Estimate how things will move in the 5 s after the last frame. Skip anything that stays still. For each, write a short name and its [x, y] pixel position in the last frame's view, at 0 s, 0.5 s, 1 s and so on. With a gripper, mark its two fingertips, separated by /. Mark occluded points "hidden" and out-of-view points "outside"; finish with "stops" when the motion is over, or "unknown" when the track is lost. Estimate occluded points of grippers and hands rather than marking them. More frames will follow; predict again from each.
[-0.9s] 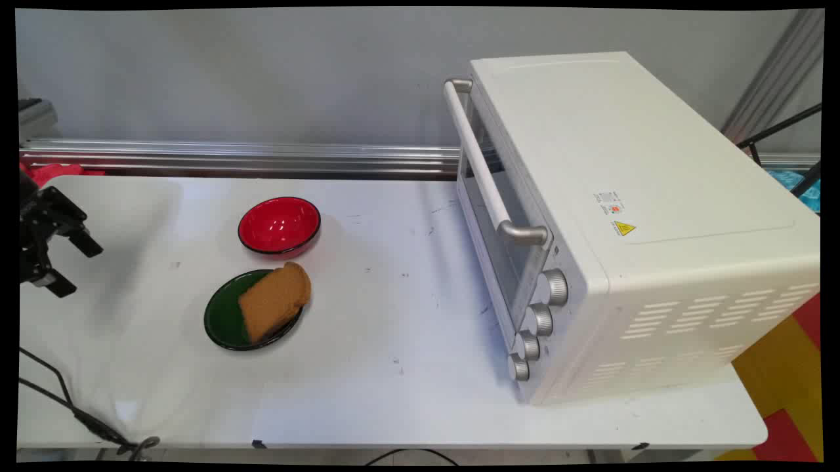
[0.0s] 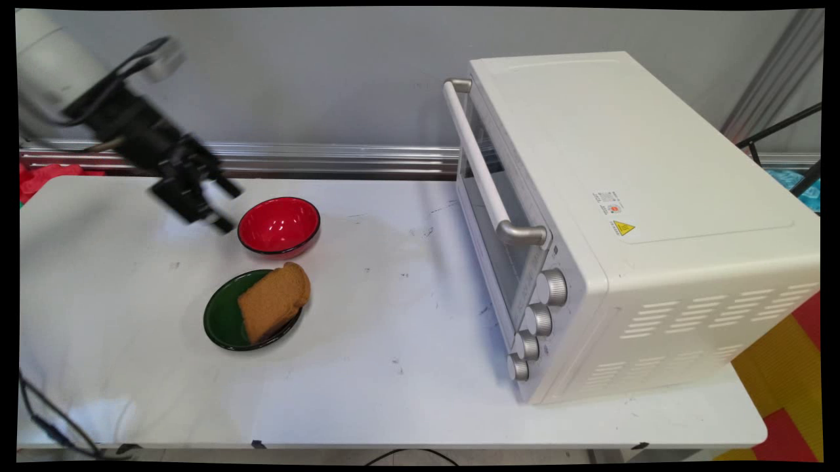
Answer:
glass oven door with white handle: [491, 206] [491, 206] [491, 206] [491, 206] [491, 206] [491, 206] [491, 206] [488, 206] [470, 207] [441, 218] [427, 231]
black robot gripper: [230, 229]/[238, 193] [350, 173]/[346, 139] [428, 138]/[417, 103] [469, 121]/[456, 86] [478, 123]/[463, 90] [481, 132]/[469, 105] [488, 140]/[478, 119] [488, 149]/[477, 128] [457, 167]/[449, 149] [410, 200]/[403, 184] [386, 223]/[382, 208]

